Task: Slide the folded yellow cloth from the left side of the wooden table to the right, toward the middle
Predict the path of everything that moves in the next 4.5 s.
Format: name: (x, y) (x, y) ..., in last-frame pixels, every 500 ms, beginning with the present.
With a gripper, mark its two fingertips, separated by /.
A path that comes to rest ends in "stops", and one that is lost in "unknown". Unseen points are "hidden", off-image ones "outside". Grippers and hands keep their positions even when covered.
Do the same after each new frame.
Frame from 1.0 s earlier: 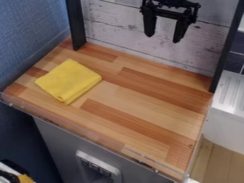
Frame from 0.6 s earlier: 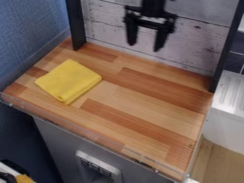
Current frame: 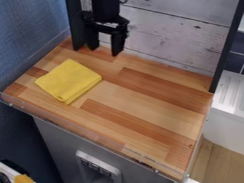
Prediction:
folded yellow cloth: (68, 81) (68, 81) (68, 81) (68, 81) (68, 81) (68, 81) (69, 83) (94, 89) (112, 94) (120, 93)
black robot gripper: (93, 50)/(114, 56) (71, 50)/(91, 56) (64, 53)/(78, 58) (66, 63)/(70, 64) (68, 75)/(72, 76) (70, 82)/(74, 83) (70, 86)/(74, 87) (97, 92)/(101, 92) (115, 96)/(119, 97) (125, 93)/(128, 94)

